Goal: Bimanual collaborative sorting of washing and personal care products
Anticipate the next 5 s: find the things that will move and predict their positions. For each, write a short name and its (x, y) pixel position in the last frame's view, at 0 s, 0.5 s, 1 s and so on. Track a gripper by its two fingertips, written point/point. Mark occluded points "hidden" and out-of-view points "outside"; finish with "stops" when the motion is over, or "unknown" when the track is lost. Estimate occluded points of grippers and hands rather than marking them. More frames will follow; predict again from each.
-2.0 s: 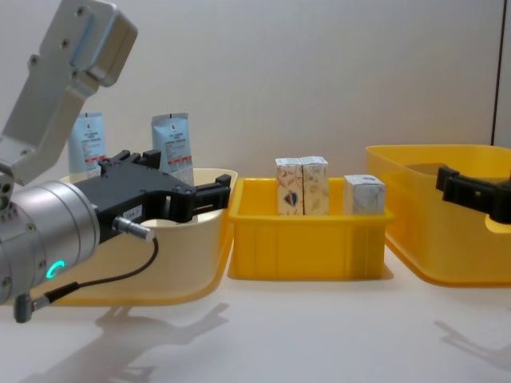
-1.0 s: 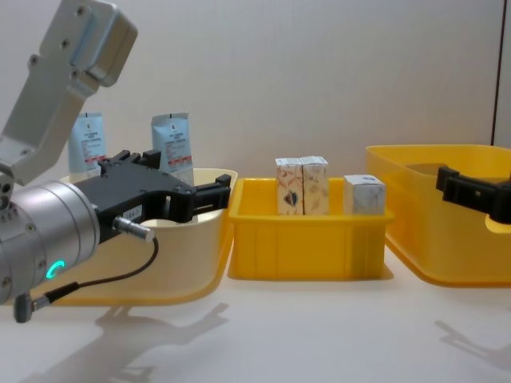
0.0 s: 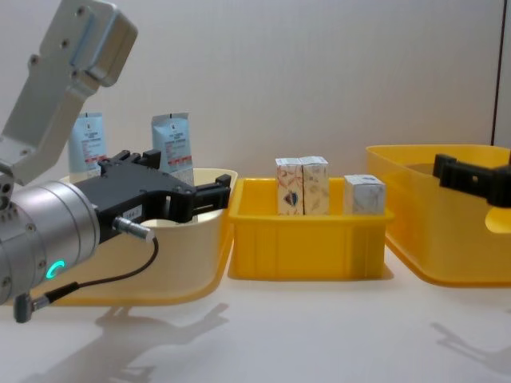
right gripper: (438, 166)/(509, 160) (441, 146)/(509, 145) (414, 163)/(475, 154) (388, 174)/(449, 165) (362, 185)/(424, 176) (340, 187)/(402, 178) (326, 184)/(390, 176) (321, 184)/(386, 178) (322, 186)/(388, 181) (321, 188)/(386, 183) (321, 190)/(383, 185)

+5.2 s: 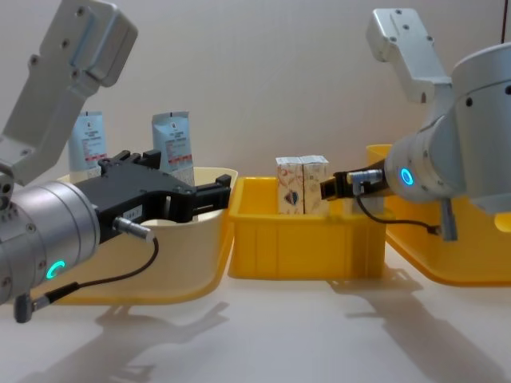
white patterned soap box: (363, 216) (358, 215) (357, 215) (348, 196) (371, 137) (403, 70) (435, 2) (458, 37) (475, 74) (470, 120) (465, 167)
left gripper: (225, 189)/(154, 160) (225, 189)/(154, 160) (225, 189)/(154, 160) (225, 189)/(154, 160) (225, 189)/(154, 160) (225, 189)/(154, 160) (225, 189)/(154, 160) (225, 189)/(154, 160) (224, 187)/(153, 158) (219, 176)/(149, 149) (215, 165)/(144, 139)
right gripper: (323, 190)/(382, 186) (334, 188)/(374, 186) (333, 188)/(373, 186) (325, 169)/(365, 166) outside outside outside outside (452, 35)/(493, 30) (447, 45)/(496, 38) (442, 54)/(500, 47)

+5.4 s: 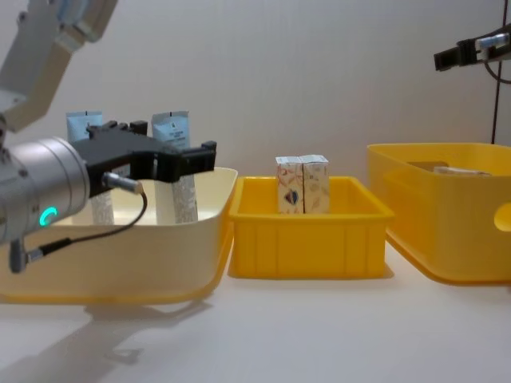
left gripper: (211, 156)/(141, 132) (195, 148)/(129, 134) (186, 153)/(123, 144) (184, 159)/(124, 152) (192, 163)/(135, 157) (200, 167)/(145, 160) (202, 171)/(149, 164) (199, 171)/(154, 166) (193, 171)/(159, 167) stops

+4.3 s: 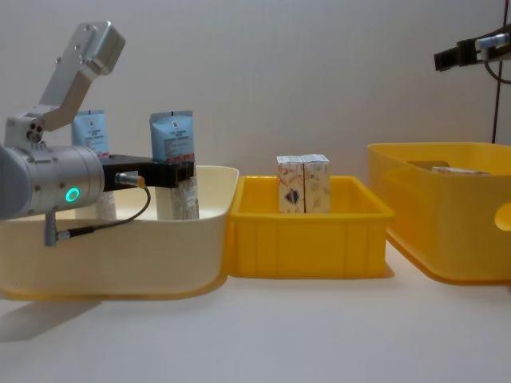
blue and white cleanser tube: (176, 187) (176, 187) (176, 187) (176, 187) (175, 186) (176, 169) (186, 120) (202, 57) (213, 17) (226, 3) (230, 9)
left gripper: (190, 171)/(163, 168) (190, 171)/(163, 168) (190, 171)/(163, 168) (190, 171)/(163, 168) (189, 170)/(162, 167) (191, 154)/(164, 151) (201, 105)/(174, 102) (217, 38)/(190, 38) (227, 1)/(200, 2) (238, 0)/(211, 0) (242, 0)/(215, 0)
right gripper: (438, 62)/(503, 53) (438, 62)/(503, 53) (438, 62)/(503, 53) (438, 62)/(503, 53) (438, 62)/(503, 53) (438, 62)/(503, 53) (438, 62)/(503, 53) (436, 55)/(500, 46) (418, 25)/(479, 17) (388, 1)/(444, 0) (359, 1)/(411, 0)

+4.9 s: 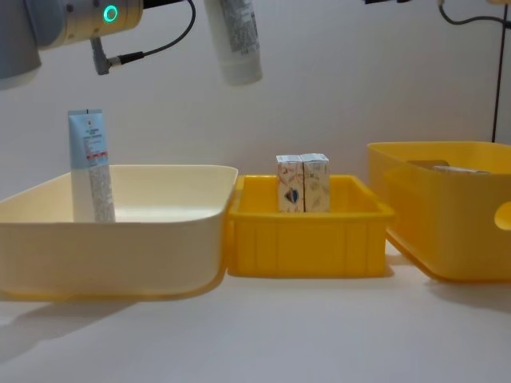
blue and white cleanser tube: (231, 9) (226, 10) (228, 14) (230, 18) (233, 25) (232, 28) (231, 32) (232, 34) (232, 36) (231, 38) (229, 40)
left gripper: (244, 0)/(216, 0) (238, 0)/(211, 0) (239, 0)/(212, 0) (241, 0)/(214, 0) (243, 0)/(216, 1) (244, 0)/(217, 3) (243, 1)/(216, 6) (244, 2)/(217, 8) (244, 2)/(217, 9) stops
right gripper: (366, 0)/(419, 0) (331, 5)/(379, 0) (314, 35)/(357, 19) (297, 56)/(337, 31) (279, 47)/(322, 24) (259, 59)/(301, 41) (253, 60)/(297, 41) (240, 62)/(285, 42) (229, 72)/(272, 50) (212, 82)/(255, 59) (200, 88)/(242, 65)

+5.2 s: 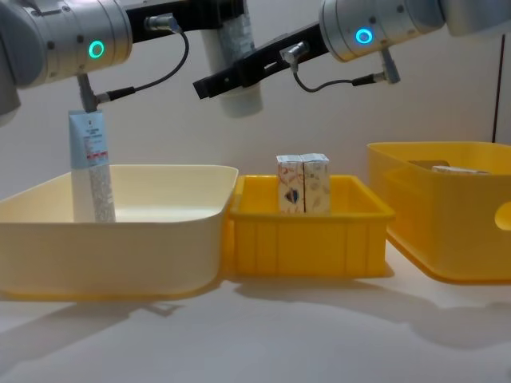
blue and white cleanser tube: (228, 41) (224, 41) (224, 41) (224, 42) (226, 42) (244, 35) (312, 14) (382, 2) (438, 2) (451, 10) (452, 21)
left gripper: (241, 6)/(214, 12) (240, 6)/(212, 13) (240, 6)/(212, 13) (242, 6)/(211, 13) (252, 5)/(205, 14) (259, 5)/(200, 14) stops
right gripper: (197, 89)/(238, 66) (198, 89)/(224, 73) (198, 89)/(224, 73) (197, 89)/(224, 74) (198, 89)/(225, 73) (217, 81)/(244, 66) (286, 59)/(313, 44) (354, 38)/(384, 25) (412, 36)/(443, 23) (425, 47)/(457, 34) (428, 61)/(461, 48)

